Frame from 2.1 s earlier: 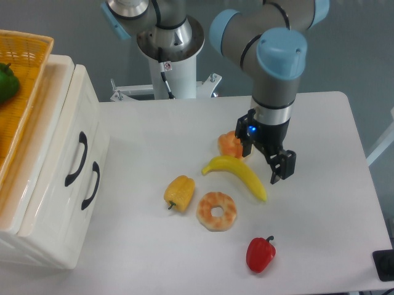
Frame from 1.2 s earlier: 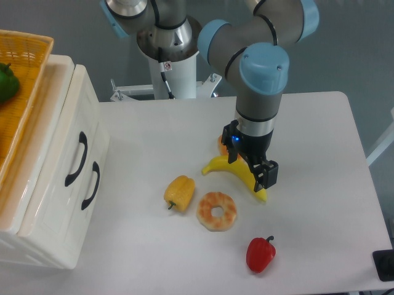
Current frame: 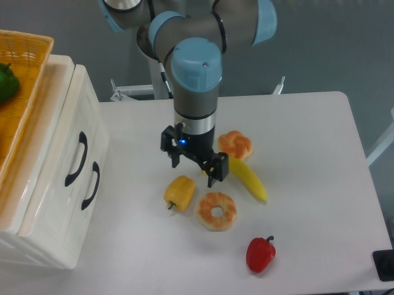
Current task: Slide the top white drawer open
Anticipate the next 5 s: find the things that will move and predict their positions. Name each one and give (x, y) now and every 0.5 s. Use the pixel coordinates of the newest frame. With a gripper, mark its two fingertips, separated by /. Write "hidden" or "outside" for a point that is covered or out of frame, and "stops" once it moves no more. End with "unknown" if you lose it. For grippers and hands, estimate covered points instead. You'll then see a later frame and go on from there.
gripper: (210, 184)/(177, 166) (193, 185)/(157, 172) (177, 177)/(140, 169) (164, 177)/(126, 173) (156, 180)/(117, 174) (144, 180)/(105, 172) (134, 174)/(95, 166) (133, 170)/(94, 162) (131, 168)/(92, 160) (126, 165)/(87, 157) (122, 165)/(83, 157)

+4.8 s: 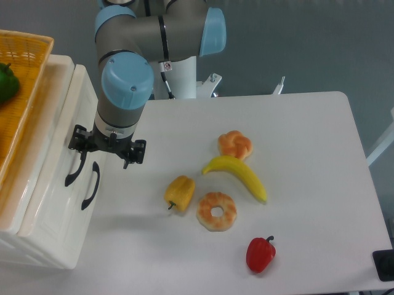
white drawer with black handle: (18, 159) (18, 159) (18, 159) (18, 159) (18, 159) (18, 159) (19, 159) (22, 159) (23, 159) (24, 159) (29, 160)
gripper: (124, 165)/(85, 157) (122, 166)/(82, 157) (121, 166)/(82, 158) (119, 167)/(80, 158) (119, 166)/(80, 158) (119, 168)/(81, 159) (122, 168)/(83, 160) (123, 169)/(84, 160) (125, 170)/(86, 161) (125, 170)/(87, 161) (133, 170)/(94, 162)

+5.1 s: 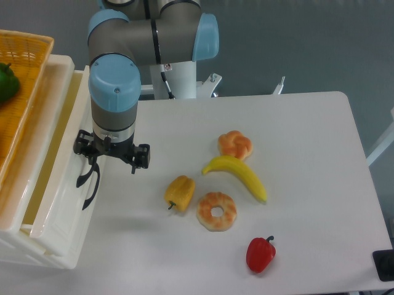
white drawer with black handle: (30, 160) (34, 160) (41, 161) (56, 162) (68, 164) (75, 165) stops
gripper: (133, 170)/(94, 162) (138, 172)/(99, 164) (143, 173)/(104, 165) (159, 174)/(120, 166) (173, 175)/(134, 167) (178, 175)/(140, 168) (180, 175)/(141, 169) (175, 177)/(136, 170) (176, 178)/(137, 170) (176, 175)/(138, 168) (176, 170)/(138, 164)

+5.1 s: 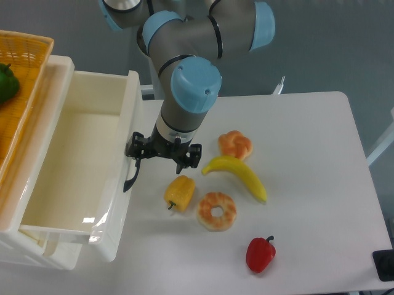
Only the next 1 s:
gripper: (176, 170)/(138, 163) (187, 171)/(149, 165) (217, 178)/(180, 165)

